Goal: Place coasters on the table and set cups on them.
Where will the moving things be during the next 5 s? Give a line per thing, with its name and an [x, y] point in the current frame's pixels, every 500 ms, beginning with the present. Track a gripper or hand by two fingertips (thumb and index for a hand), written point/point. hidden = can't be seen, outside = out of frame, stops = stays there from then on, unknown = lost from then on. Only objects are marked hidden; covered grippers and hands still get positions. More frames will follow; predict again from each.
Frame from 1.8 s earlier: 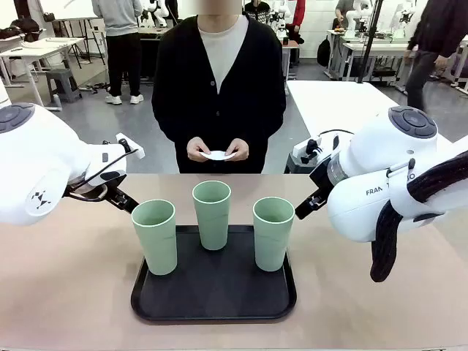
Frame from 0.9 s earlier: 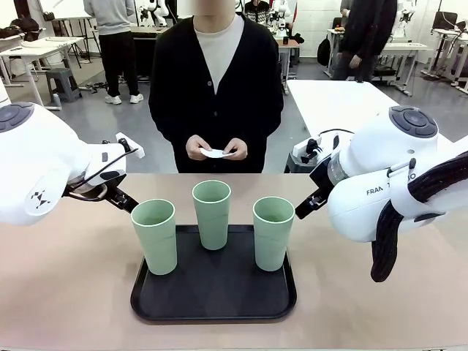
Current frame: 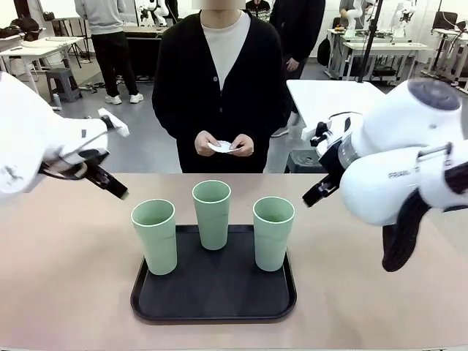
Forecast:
white scalloped coaster: [224, 146] [224, 146] [224, 147] [224, 148] [222, 149] [222, 150] [222, 149] [279, 167] [328, 190] [339, 202] [340, 204]
white scalloped coaster: [223, 147] [222, 147] [222, 148] [221, 149] [219, 150] [217, 151] [217, 150] [214, 148] [209, 148] [206, 148] [205, 149]
white scalloped coaster: [223, 148] [222, 148] [222, 148] [221, 149] [219, 151] [217, 152] [217, 151] [214, 148] [209, 148] [206, 149] [205, 150]
hand on the left: [220, 145]/[215, 151] [219, 145]/[215, 151] [218, 145]/[214, 151] [215, 147]/[213, 153] [213, 149]/[211, 154] [211, 149]/[209, 155] [211, 148]/[210, 154] [208, 147]/[209, 152] [204, 147]/[206, 152] [201, 148]/[202, 153] [200, 149]/[201, 154]
hand on the right: [230, 148]/[232, 152] [230, 148]/[232, 152] [229, 148]/[232, 153] [228, 149]/[232, 154] [227, 150]/[231, 155] [226, 150]/[230, 155] [228, 151]/[230, 155] [283, 164]/[290, 167] [330, 186]/[339, 183] [332, 192]/[352, 187] [297, 180]/[314, 179]
robot's left gripper: [124, 196]/[100, 178] [61, 210]/[40, 188] [52, 216]/[32, 193] [50, 194]/[37, 197] [18, 169]/[13, 196] outside outside outside stops
robot's right gripper: [334, 186]/[308, 202] [377, 200]/[346, 221] [387, 202]/[355, 225] [392, 197]/[371, 194] [452, 215]/[450, 186] outside outside outside stops

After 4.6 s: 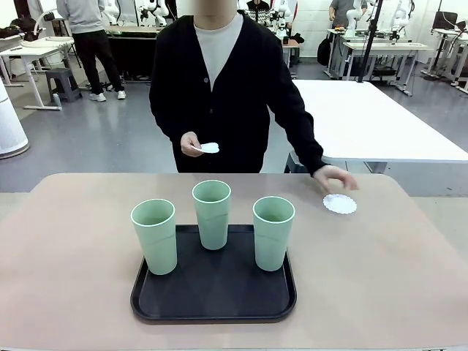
white scalloped coaster: [205, 148] [204, 149] [203, 150] [202, 151] [211, 150] [220, 149] [220, 148] [222, 145] [224, 143] stops
white scalloped coaster: [205, 149] [205, 150] [204, 151] [203, 151] [212, 151] [221, 150] [221, 149] [222, 147] stops
hand on the left: [200, 148]/[202, 153] [199, 149]/[200, 154] [198, 150]/[199, 155] [197, 151]/[197, 156] [207, 150]/[207, 155] [216, 149]/[215, 154] [214, 148]/[216, 153] [217, 144]/[217, 150] [219, 140]/[219, 147] stops
hand on the right: [330, 192]/[353, 188] [289, 177]/[305, 176] [249, 163]/[256, 165] [208, 148]/[208, 154] [218, 148]/[217, 153] [227, 148]/[225, 152] [225, 144]/[223, 149] [226, 142]/[224, 148] stops
robot's right gripper: outside outside [443, 182]/[429, 169] [387, 195]/[390, 214] [379, 191]/[385, 212] [360, 179]/[368, 203] [326, 192]/[333, 216] [327, 191]/[332, 215] [317, 194]/[326, 218] [310, 210]/[321, 234] [301, 217]/[311, 242]

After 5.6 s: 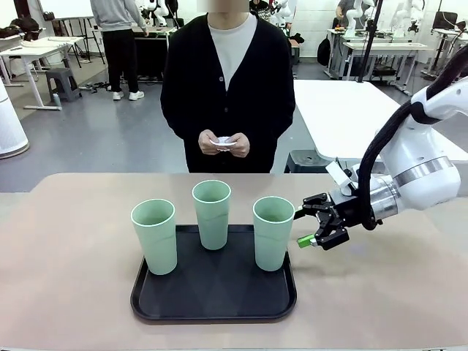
green plastic cup: [272, 233] [272, 233] [272, 233] [272, 233] [273, 229] [273, 225] [276, 214] [286, 179] [294, 150] [333, 118] [371, 105]
robot's right gripper: [290, 219]/[298, 244] [283, 219]/[291, 243] [279, 222]/[287, 246] [273, 225]/[282, 250] [264, 231]/[271, 250] [262, 235]/[267, 249] [269, 203]/[276, 224] [287, 149]/[291, 167] [287, 149]/[291, 166] [330, 116]/[333, 130] [366, 106]/[369, 117]

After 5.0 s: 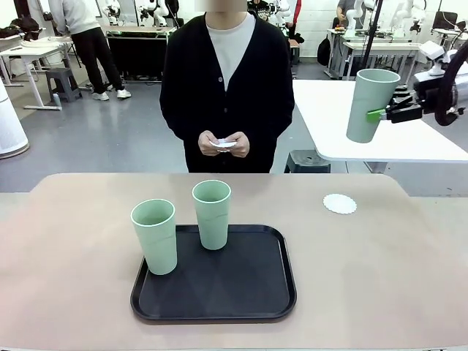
green plastic cup: [371, 105] [377, 108] [371, 127] [366, 145] [362, 158] [357, 165] [352, 172] [350, 176] [348, 179] stops
robot's right gripper: [366, 106]/[369, 117] [371, 110]/[376, 121] [366, 121]/[371, 132] [361, 150]/[366, 161] [356, 158]/[362, 169] [349, 165]/[355, 176] [345, 171]/[351, 182] [342, 177]/[348, 188] [342, 178]/[348, 189] [340, 179]/[345, 190] [340, 181]/[345, 192]

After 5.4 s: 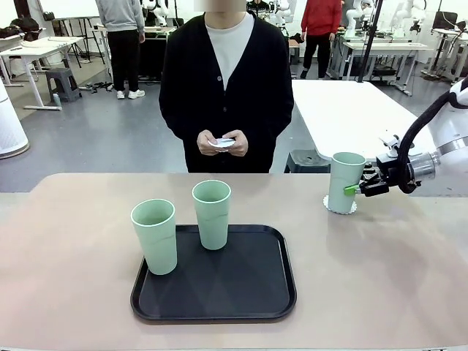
robot's right gripper: [339, 180]/[344, 192] [339, 178]/[344, 190] [340, 177]/[346, 191] [349, 181]/[355, 195] [364, 182]/[369, 196] [400, 158]/[398, 174] [415, 134]/[403, 152] [413, 113]/[398, 129] [414, 118]/[399, 134] [416, 119]/[401, 134] outside

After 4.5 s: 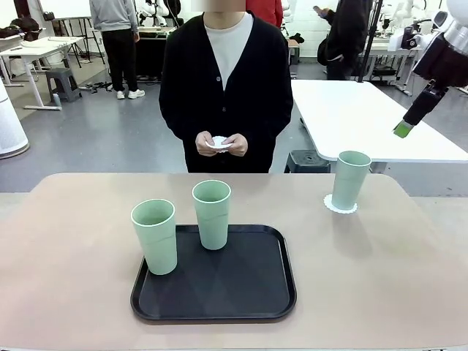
white scalloped coaster: [219, 143] [219, 143] [219, 143] [216, 144] [162, 156] [111, 187] [94, 203] stops
white scalloped coaster: [222, 146] [222, 146] [222, 146] [223, 146] [224, 145] [226, 145] [224, 146] [218, 148] [213, 150] stops
hand on the left: [214, 144]/[215, 150] [214, 144]/[215, 150] [214, 144]/[215, 150] [210, 144]/[212, 150] [159, 153]/[154, 156] [110, 185]/[100, 182] [133, 179]/[125, 179] [198, 146]/[196, 154] [204, 150]/[201, 156] [205, 151]/[204, 156] [206, 151]/[206, 156]
hand on the right: [222, 143]/[226, 148] [222, 143]/[226, 148] [221, 143]/[226, 148] [220, 142]/[224, 148] [222, 142]/[224, 148] [225, 143]/[227, 148] [223, 144]/[225, 149] [218, 146]/[219, 150] [212, 150]/[213, 154] [209, 151]/[211, 156] [212, 151]/[215, 159]
robot's left gripper: outside outside outside outside outside outside outside outside outside [37, 167]/[25, 163] [69, 174]/[60, 160]
robot's right gripper: [416, 119]/[401, 134] outside outside outside outside stops

